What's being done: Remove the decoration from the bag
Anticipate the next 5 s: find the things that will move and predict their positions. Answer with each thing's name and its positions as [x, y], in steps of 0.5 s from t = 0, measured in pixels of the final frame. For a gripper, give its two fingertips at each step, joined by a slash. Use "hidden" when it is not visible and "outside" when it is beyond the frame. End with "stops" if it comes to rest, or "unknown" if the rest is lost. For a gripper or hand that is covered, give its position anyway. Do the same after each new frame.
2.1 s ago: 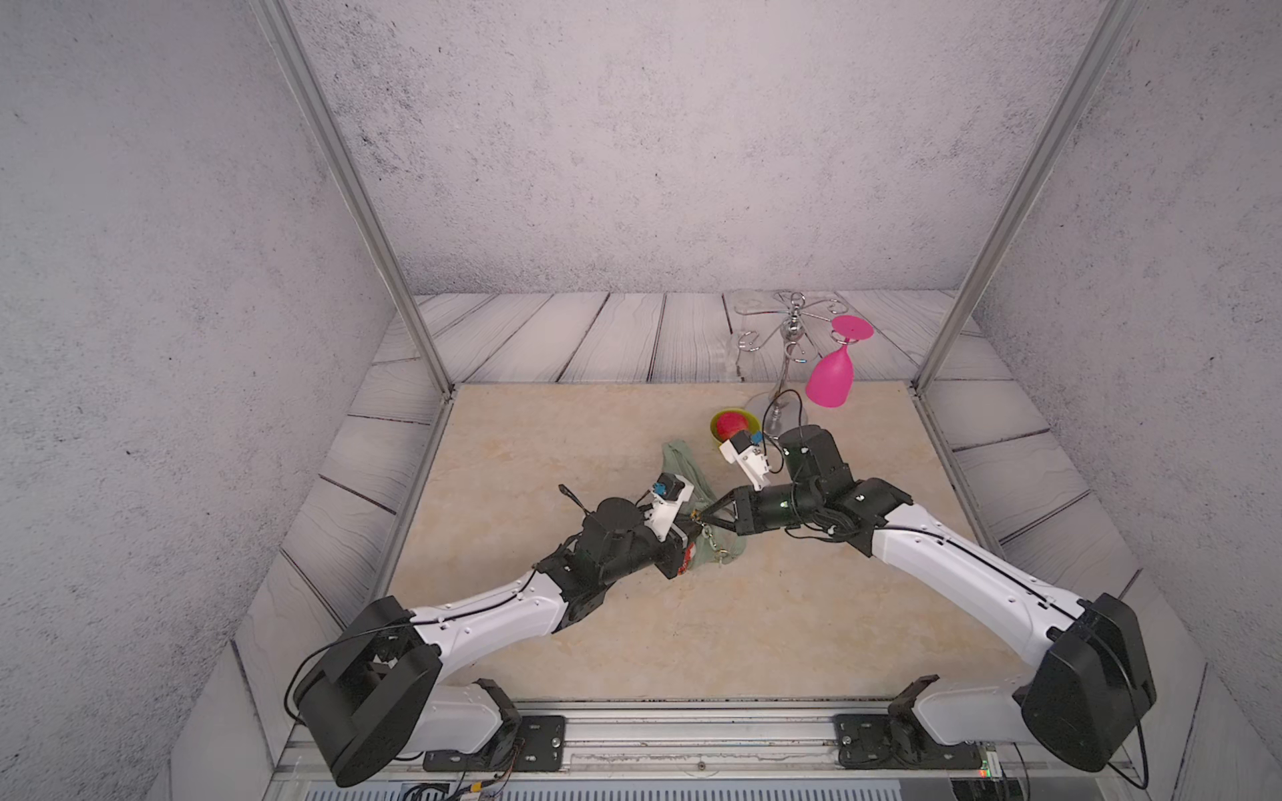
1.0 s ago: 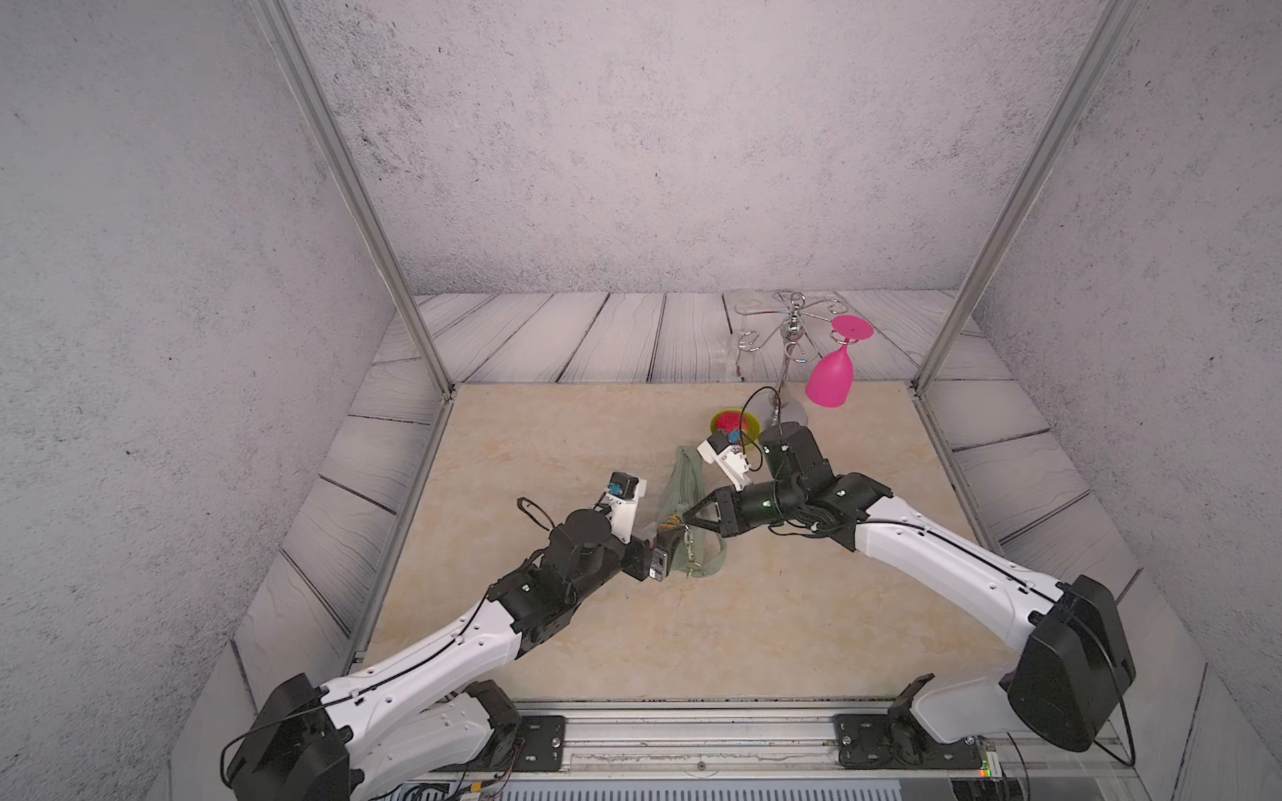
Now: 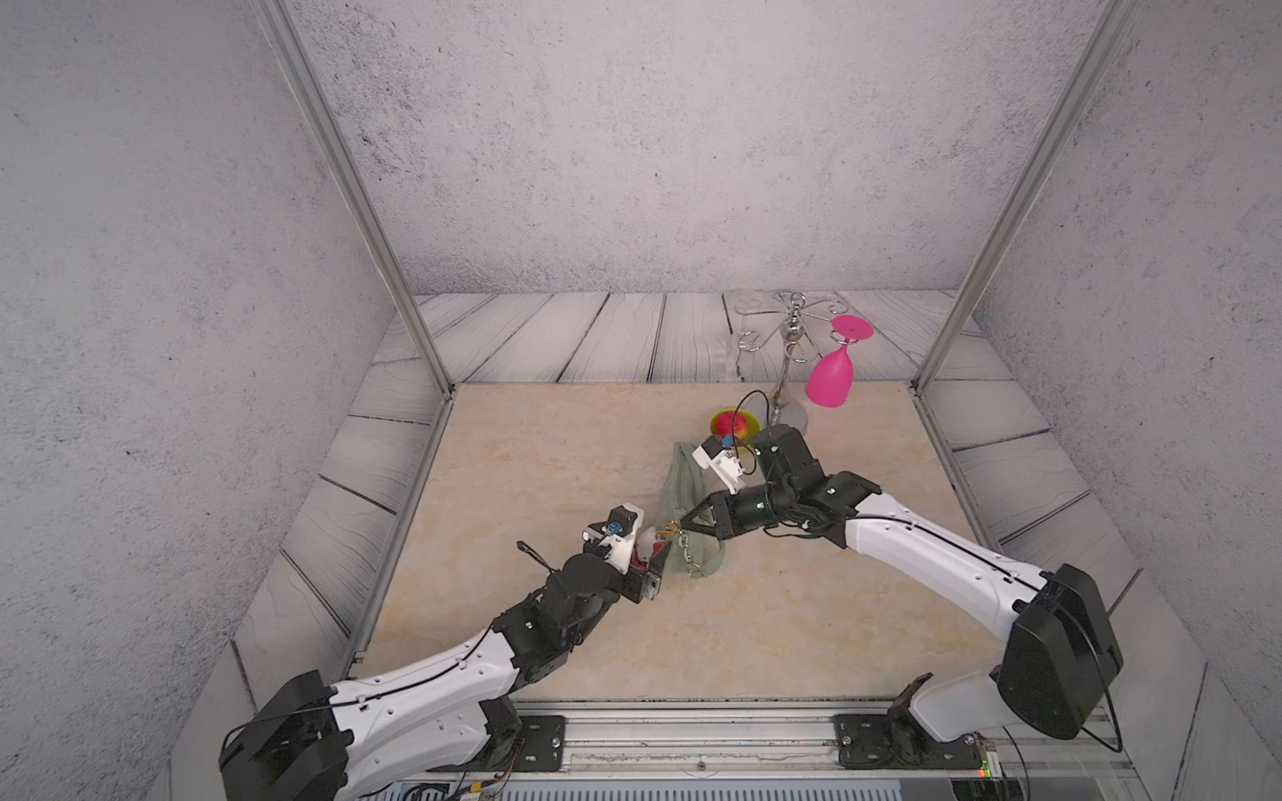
robot's left gripper: [625, 521]/[669, 544] [639, 517]/[676, 542] [646, 517]/[678, 540] [654, 519]/[682, 541] [659, 520]/[683, 538] [664, 523]/[680, 536] [666, 524]/[680, 535] [657, 517]/[683, 535] [650, 521]/[678, 539] [652, 521]/[678, 537] [645, 513]/[674, 528]

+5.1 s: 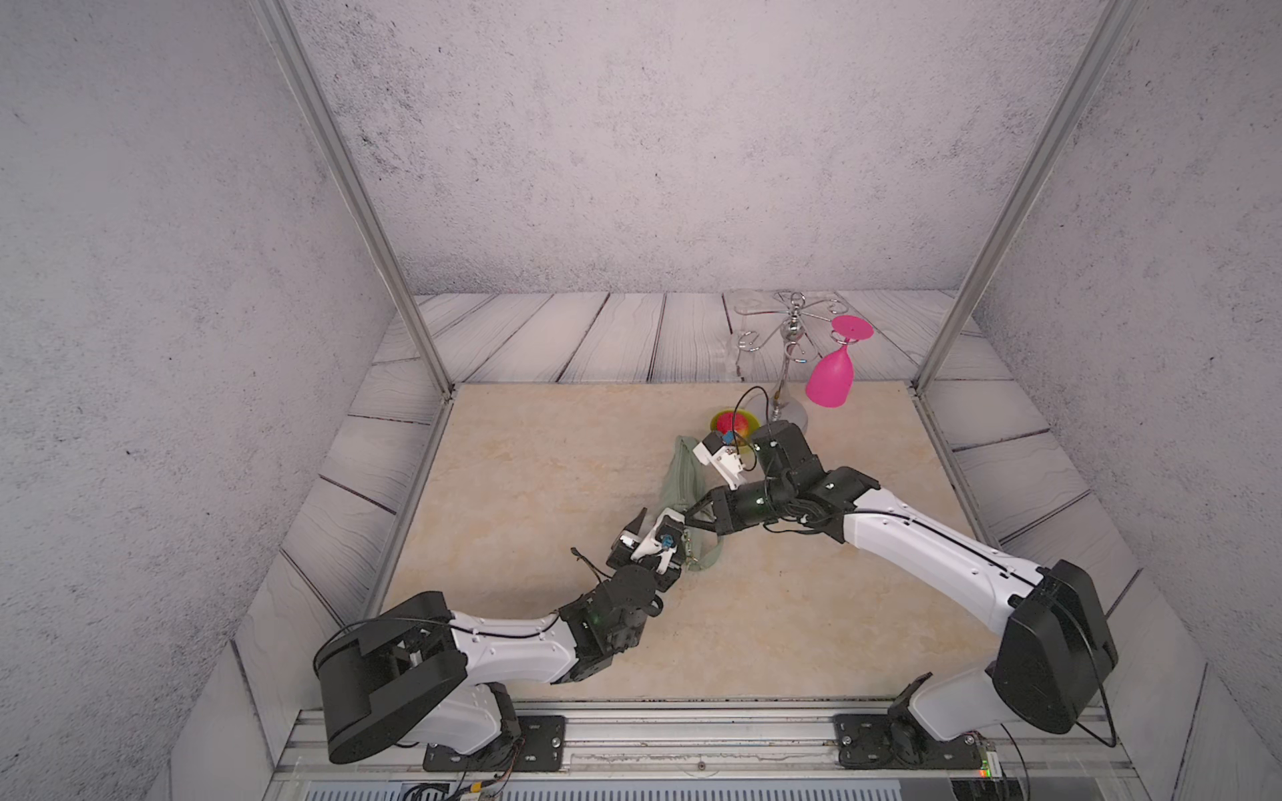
robot's left gripper: [644, 511]/[675, 526] [649, 512]/[674, 525] [659, 511]/[674, 519] [627, 508]/[663, 521] [619, 509]/[658, 524] [603, 510]/[646, 525] [637, 519]/[676, 545] [648, 515]/[682, 539] [649, 510]/[680, 531] [657, 509]/[681, 525] [662, 516]/[676, 525]

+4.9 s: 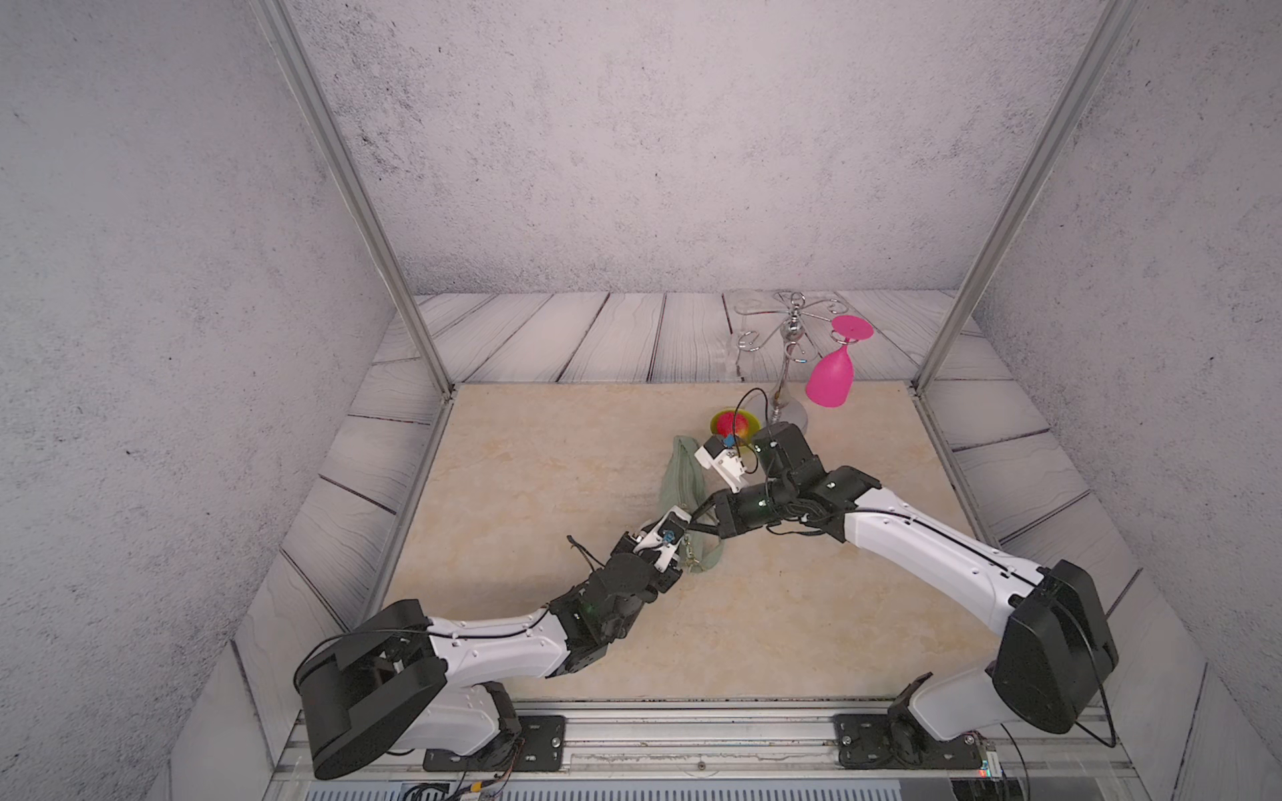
red and white doll keychain: hidden [661, 561] [689, 591] [703, 587] [706, 586] [709, 585] [710, 584] [716, 583] [716, 576] [714, 567] [712, 558]
robot's left gripper: [666, 517]/[676, 523] [627, 505]/[676, 530] [626, 467]/[682, 481] [644, 499]/[694, 501] [669, 517]/[705, 522] [695, 525]/[713, 527] [704, 526]/[719, 527] [709, 530]/[718, 530] [716, 529]/[719, 530] [712, 525]/[714, 525] [701, 509]/[702, 508]
robot's right gripper: [687, 524]/[687, 524] [697, 536]/[698, 536] [725, 563]/[725, 563] [731, 547]/[731, 547] [721, 541]/[721, 541] [720, 539]/[720, 538] [720, 539]/[720, 538] [720, 536]/[720, 535] [721, 534]/[721, 534] [725, 527]/[729, 521] [745, 551]/[754, 546]

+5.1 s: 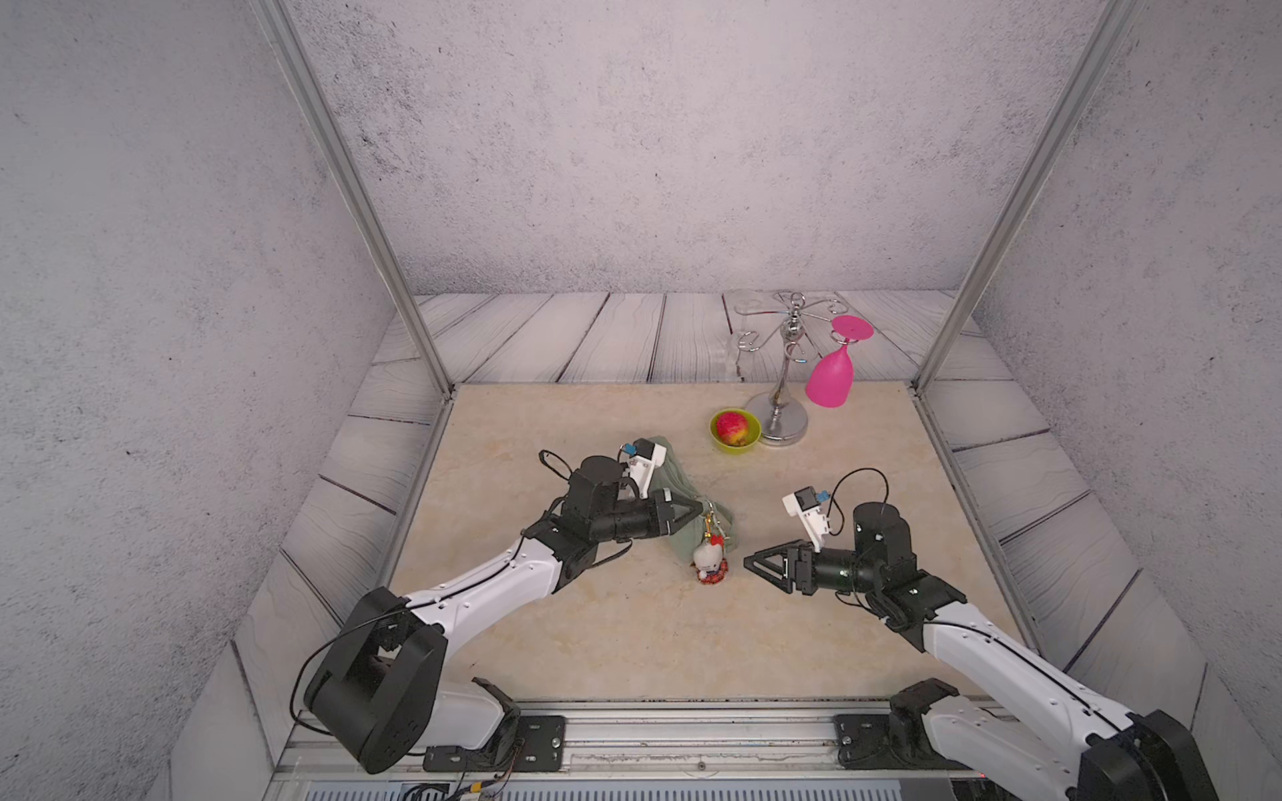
red and white doll keychain: [711, 557] [711, 554] [711, 551] [728, 549] [726, 545] [710, 539] stops
robot's left gripper: [700, 507]/[702, 507] [705, 499]/[706, 499] [704, 496]/[705, 496] [698, 500]/[700, 499] [700, 502]/[702, 502] [705, 498]/[707, 497] [706, 481]/[707, 481] stops
robot's right gripper: [745, 562]/[755, 558] [727, 557]/[736, 554] [710, 551]/[712, 550] [728, 552]/[729, 551] [730, 556]/[732, 555] [692, 559]/[708, 555] [720, 576]/[744, 556] [723, 551]/[746, 531] [705, 526]/[723, 513] [701, 513]/[716, 503] [699, 510]/[714, 501]

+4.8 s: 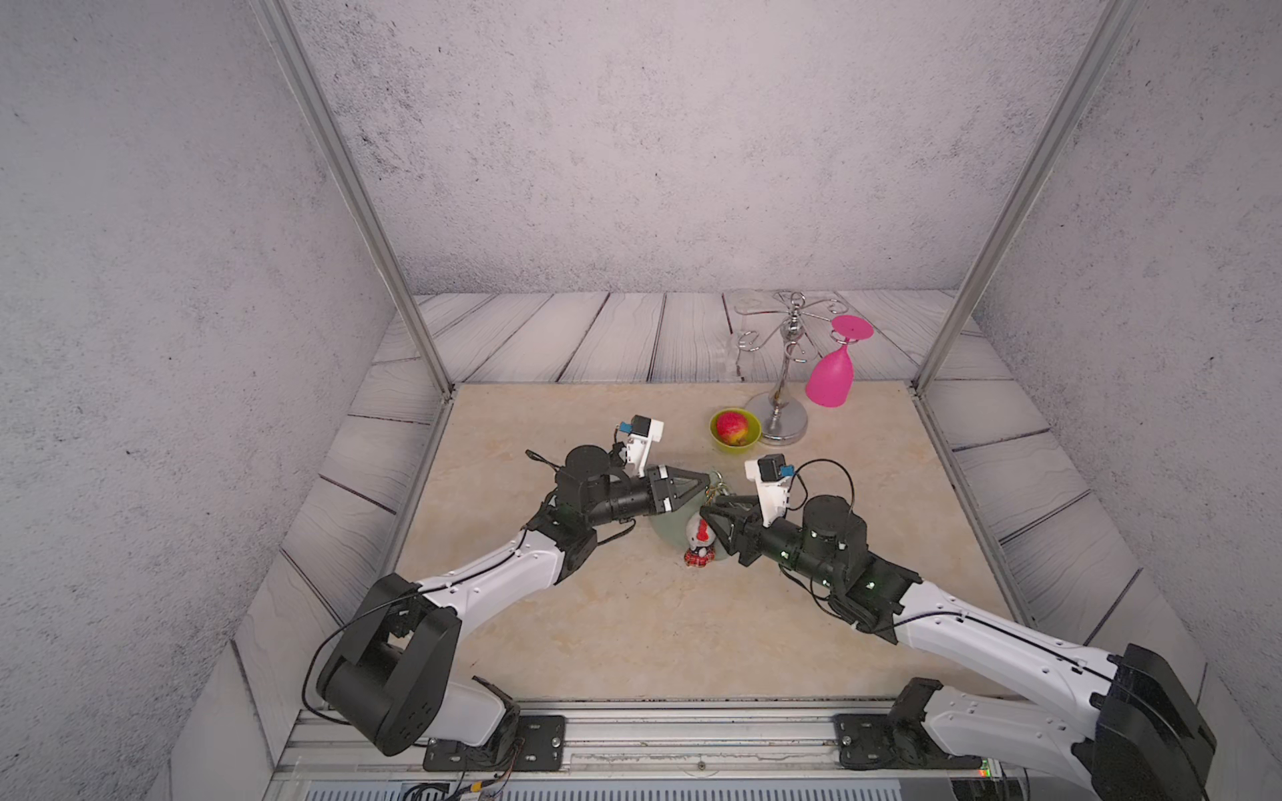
robot's right gripper: [701, 510]/[716, 501] [695, 509]/[711, 499] [699, 502]/[713, 494] [695, 507]/[706, 500] [697, 505]/[706, 499] [699, 499]/[705, 496] [701, 500]/[706, 498] [704, 500]/[706, 500] [702, 487]/[702, 489] [707, 480]/[707, 481] [709, 530]/[710, 532]

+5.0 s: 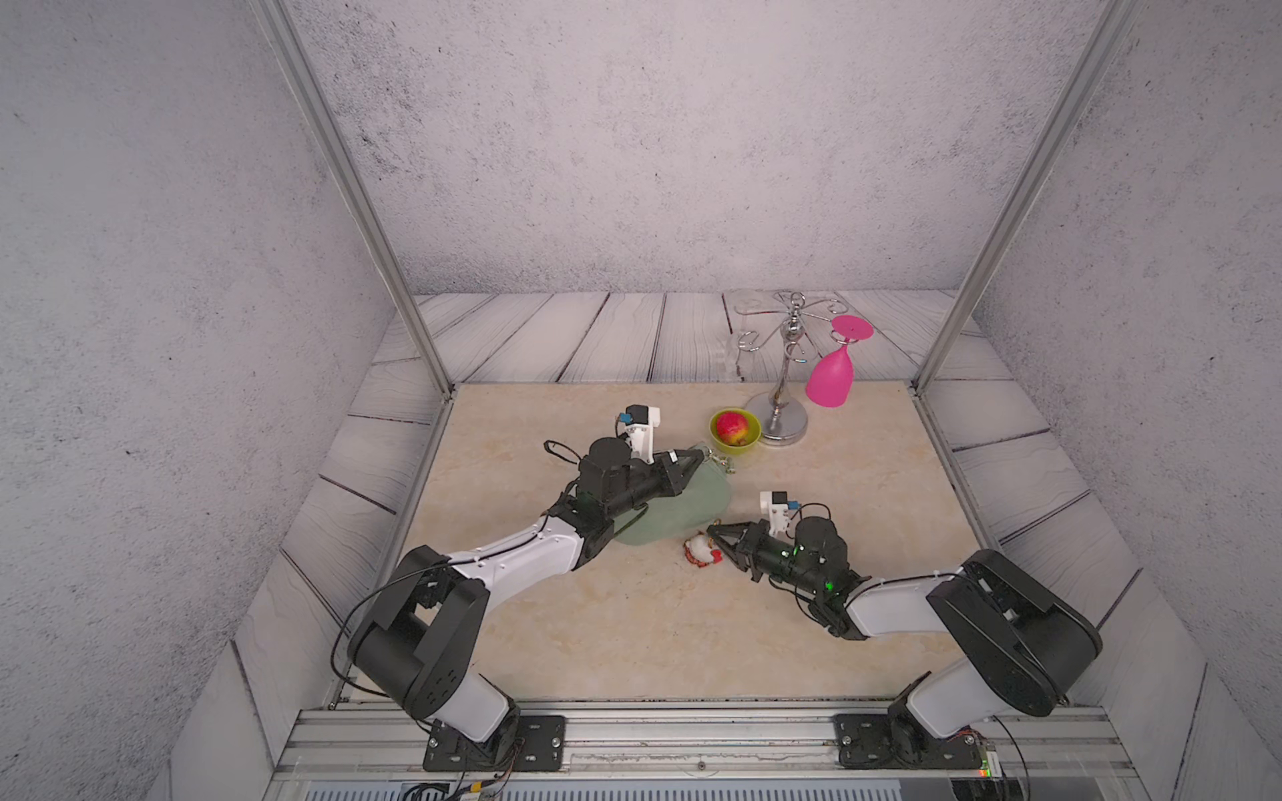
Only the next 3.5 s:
red and white doll keychain: [703, 549] [739, 543] [767, 538] [689, 449] [621, 399] [611, 396] stops
robot's left gripper: [701, 455]/[702, 455] [700, 475]/[701, 475] [698, 497]/[726, 492] [694, 464]/[730, 458] [660, 459]/[703, 458] [505, 416]/[563, 403] [452, 484]/[506, 470] [488, 498]/[537, 493]
robot's right gripper: [709, 530]/[710, 532] [761, 520]/[763, 522] [755, 514]/[777, 525] [753, 506]/[789, 518] [762, 514]/[801, 524] [845, 471]/[900, 483] [858, 493]/[911, 505] [850, 488]/[902, 497]

